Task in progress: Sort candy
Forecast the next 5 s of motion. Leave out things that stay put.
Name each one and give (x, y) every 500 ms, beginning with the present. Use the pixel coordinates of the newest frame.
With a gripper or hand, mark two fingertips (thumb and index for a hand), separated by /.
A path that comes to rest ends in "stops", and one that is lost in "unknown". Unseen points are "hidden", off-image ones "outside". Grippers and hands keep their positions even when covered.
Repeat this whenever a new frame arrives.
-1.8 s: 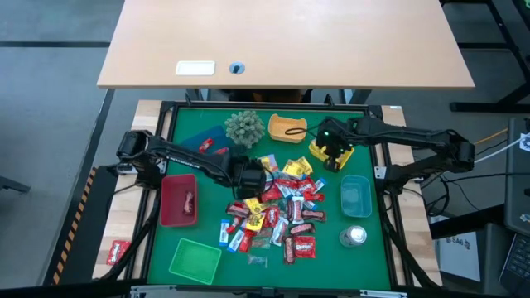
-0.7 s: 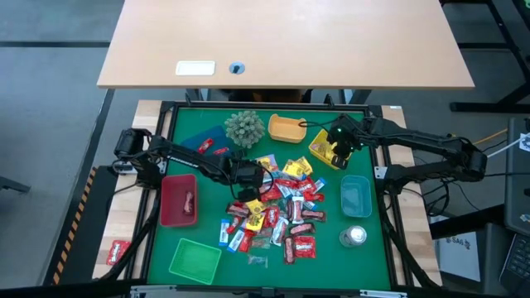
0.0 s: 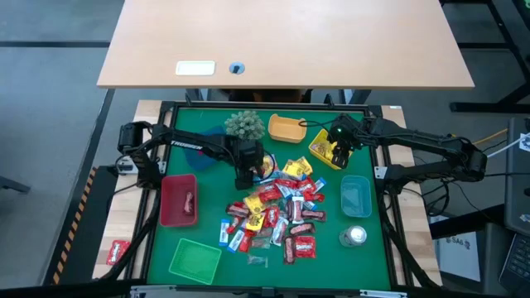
small red candy: (260, 173) (260, 172) (260, 169) (262, 165) (247, 152) (224, 144) hidden (203, 152) stops
robot's left gripper: (253, 165)/(253, 174) (250, 168)/(250, 177) (249, 170)/(249, 177) (256, 168)/(256, 171) (243, 154)/(243, 157) (205, 141)/(207, 143) (204, 135)/(208, 142) (210, 132)/(214, 139) stops
robot's right gripper: (333, 151)/(336, 141) (329, 154)/(333, 144) (321, 151)/(324, 142) (316, 151)/(319, 141) (316, 151)/(319, 141) (313, 158)/(314, 148) (309, 164)/(309, 153) (301, 175)/(300, 164) (300, 178)/(298, 167) (299, 175)/(299, 171) (299, 169)/(299, 168)

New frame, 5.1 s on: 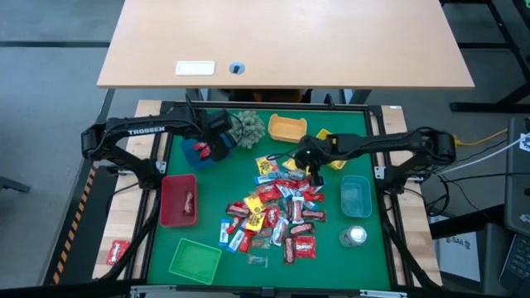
yellow candy packet: (292, 166) (307, 153) (313, 152) (318, 150) (324, 149) (324, 149) (324, 149) (324, 149) (324, 149) (324, 149) hidden
clear-wrapped reddish candy: (269, 204) (269, 204) (269, 204) (269, 204) (269, 204) (269, 204) (269, 204) (269, 203) (272, 191) hidden hidden
robot's left gripper: (216, 134)/(220, 141) (234, 142)/(237, 150) (248, 150)/(250, 158) (249, 160)/(252, 168) (257, 179)/(260, 187) (257, 186)/(260, 193) (256, 188)/(259, 195) (257, 189)/(259, 193) (264, 185)/(265, 187) (286, 149)/(287, 151) (281, 120)/(282, 122)
robot's right gripper: (300, 167)/(300, 166) (315, 155)/(315, 154) (332, 149)/(332, 148) (332, 149)/(333, 144) (332, 151)/(333, 142) (331, 154)/(331, 146) stops

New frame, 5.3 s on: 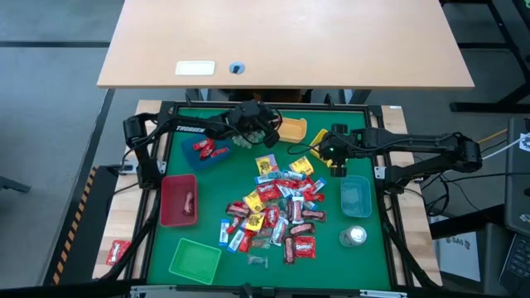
clear-wrapped green candy: (282, 174) (282, 174) (282, 174) (282, 174) (282, 174) (282, 174) (282, 174) hidden hidden hidden (289, 133)
robot's left gripper: (280, 118)/(283, 122) (279, 115)/(282, 121) (276, 116)/(279, 122) (272, 131)/(275, 138) (270, 135)/(273, 142) (269, 136)/(271, 143) (269, 136)/(271, 144) (267, 134)/(269, 141) (256, 135)/(258, 142) stops
robot's right gripper: (327, 155)/(328, 146) (327, 155)/(327, 146) (302, 161)/(302, 152) (281, 166)/(280, 158) (276, 175)/(275, 167) (276, 179)/(275, 172) (276, 179)/(275, 173) (274, 175)/(274, 175) (278, 163)/(278, 163) (290, 128)/(290, 127) (293, 125)/(293, 122)

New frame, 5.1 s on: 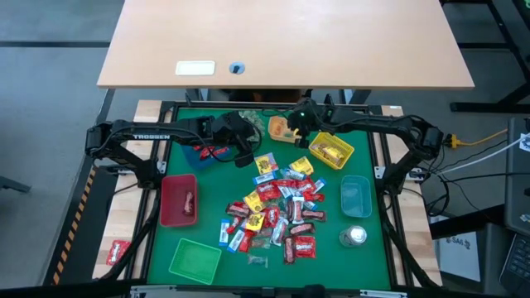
yellow candy packet: (302, 166) (302, 166) (302, 166) (301, 166) (300, 166) (299, 166) (298, 166) (299, 163) (311, 159) (321, 150) (325, 147)
robot's right gripper: (293, 126)/(294, 121) (291, 144)/(293, 135) (296, 158)/(296, 150) (302, 164)/(301, 156) (296, 166)/(295, 157) (296, 169)/(295, 163) (295, 168)/(295, 167) (294, 161)/(294, 161) (308, 152)/(308, 152) (329, 144)/(329, 144) (330, 143)/(331, 142)

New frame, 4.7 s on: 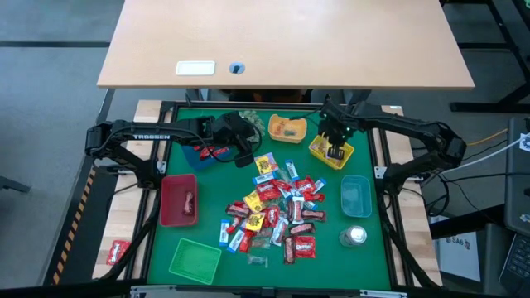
red candy bar: (282, 185) (282, 185) (282, 185) (282, 185) (280, 185) (279, 185) (280, 180) (266, 164) (233, 148) (224, 149) (215, 150)
human hand: outside outside outside (448, 12)/(441, 12) (447, 14)/(439, 12) (448, 15)/(442, 17) (493, 72)/(485, 73) outside outside outside outside
robot's left gripper: (256, 136)/(258, 143) (256, 136)/(258, 143) (263, 143)/(265, 151) (278, 165)/(277, 175) (277, 178)/(276, 187) (275, 181)/(274, 187) (275, 183)/(274, 183) (260, 164)/(260, 164) (218, 147)/(218, 148) (206, 139)/(207, 140) (201, 134)/(203, 137)
robot's right gripper: (330, 143)/(330, 143) (331, 143)/(332, 138) (331, 144)/(333, 135) (331, 145)/(333, 136) (331, 145)/(333, 136) (330, 145)/(332, 136) (330, 145)/(332, 136) (328, 141)/(330, 132) (324, 147)/(327, 138) (313, 157)/(314, 149) (312, 167)/(312, 158)

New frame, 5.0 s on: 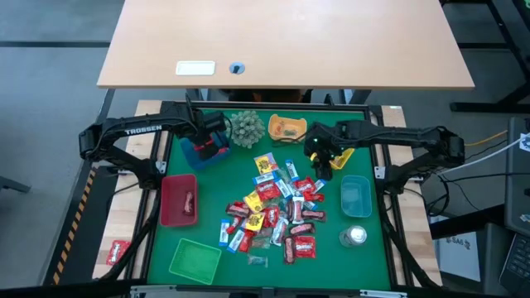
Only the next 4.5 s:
red candy packet: (306, 185) (306, 185) (306, 185) (306, 185) (306, 185) (306, 185) (304, 186) (305, 188) (308, 188) (326, 192)
blue and white candy bar: (291, 170) (291, 170) (291, 170) (291, 170) (291, 170) (291, 170) (292, 171) (293, 173) (297, 181) (300, 183)
robot's left gripper: (201, 134)/(203, 137) (204, 136)/(208, 142) (212, 138)/(216, 144) (215, 140)/(218, 146) (216, 140)/(219, 146) stops
robot's right gripper: (312, 167)/(312, 158) (311, 173)/(311, 164) (309, 177)/(310, 168) (311, 182)/(314, 175) (309, 183)/(312, 176) (307, 185)/(310, 176) (307, 187)/(309, 180) (307, 183)/(308, 183) (308, 186)/(308, 186) (329, 188)/(329, 188)

